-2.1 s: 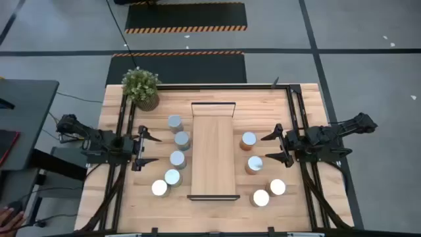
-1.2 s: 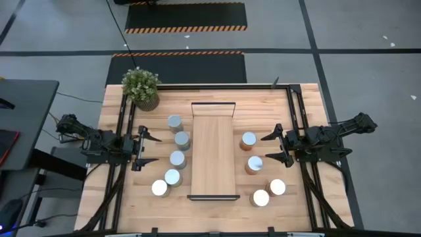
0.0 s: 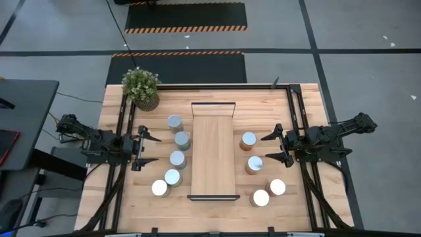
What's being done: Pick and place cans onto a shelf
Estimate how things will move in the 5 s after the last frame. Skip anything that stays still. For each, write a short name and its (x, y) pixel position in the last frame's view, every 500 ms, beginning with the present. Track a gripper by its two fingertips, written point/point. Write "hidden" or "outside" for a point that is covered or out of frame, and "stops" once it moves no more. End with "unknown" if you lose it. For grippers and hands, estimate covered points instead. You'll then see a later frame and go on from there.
orange-labelled can: (247, 141) (247, 141) (247, 141) (247, 141) (247, 141) (247, 141) (247, 141) (245, 143) (244, 142) hidden (223, 129)
robot's left gripper: (161, 141)/(158, 159) (155, 135)/(153, 153) (150, 136)/(149, 155) (147, 134)/(148, 154) (145, 131)/(146, 151) stops
robot's right gripper: (264, 155)/(260, 139) (264, 140)/(265, 123) (271, 112)/(278, 100) (256, 120)/(261, 107) (246, 131)/(251, 117) (261, 141)/(264, 126) (252, 150)/(253, 135) (244, 149)/(245, 135) (243, 147)/(244, 134) (231, 138)/(230, 123) (222, 136)/(221, 122)

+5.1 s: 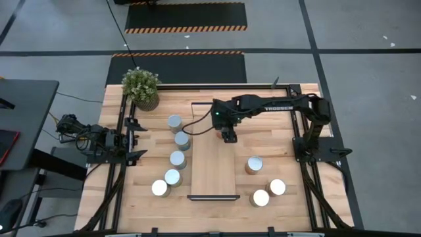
robot's right gripper: (223, 136)/(222, 122) (225, 129)/(225, 113) (214, 127)/(214, 110) (217, 121)/(218, 105) (217, 121)/(218, 104) (228, 143)/(229, 126) (244, 159)/(247, 144) (243, 164)/(251, 150) (248, 169)/(256, 156) (253, 167)/(259, 156) (238, 152)/(244, 138)

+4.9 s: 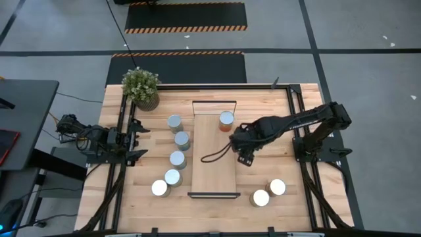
robot's right gripper: (244, 154)/(250, 140) (216, 150)/(217, 135) (207, 142)/(205, 128) (209, 136)/(207, 121) (209, 130)/(208, 114) (208, 132)/(206, 116) (208, 126)/(206, 110) (207, 144)/(208, 126) (223, 160)/(223, 142) (249, 165)/(257, 149) (264, 178)/(275, 165)

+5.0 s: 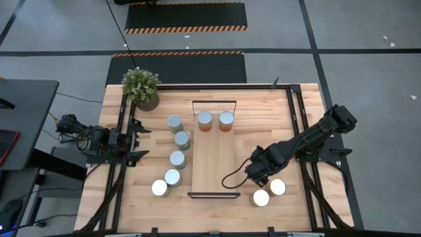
brown-labelled can: (276, 188) (276, 188) (276, 186) hidden hidden hidden (230, 152) hidden (228, 164) stops
robot's right gripper: (264, 178)/(275, 165) (267, 183)/(279, 171) (268, 190)/(281, 177) (273, 192)/(284, 181) (270, 178)/(279, 165) (249, 158)/(255, 144) (234, 160)/(237, 144) (231, 171)/(230, 155) (229, 175)/(229, 157) (229, 167)/(229, 149) (260, 173)/(264, 155)

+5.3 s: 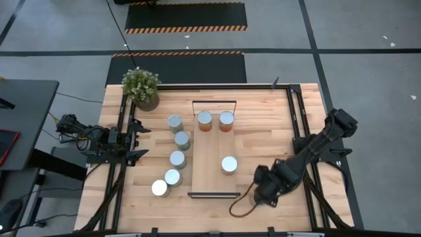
green-labelled can: (259, 198) (255, 188) (249, 174) (250, 176) (248, 175) (249, 169) (249, 167) (244, 156) (239, 144) (235, 137) (232, 138)
robot's right gripper: (269, 195)/(274, 179) (266, 204)/(272, 187) (252, 183)/(261, 169) (256, 180)/(264, 165) (251, 182)/(257, 167) (253, 179)/(259, 164) (253, 176)/(260, 162) (257, 173)/(263, 159) (258, 151)/(264, 137) (241, 145)/(244, 130) (230, 147)/(231, 132)

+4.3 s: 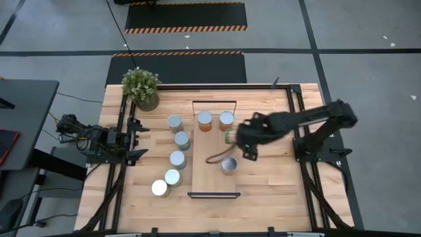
green-labelled can: (236, 137) (233, 138) (230, 139) (238, 140) (252, 142) (249, 143) (249, 143) (253, 143) (269, 147) (277, 150) hidden
robot's right gripper: (244, 146)/(248, 130) (232, 147)/(233, 132) (231, 145)/(231, 130) (248, 145)/(249, 131) (258, 149)/(260, 135) (252, 151)/(255, 137) (249, 151)/(252, 137) (257, 150)/(260, 136) (271, 155)/(275, 141) (282, 160)/(287, 147) (276, 158)/(281, 143)

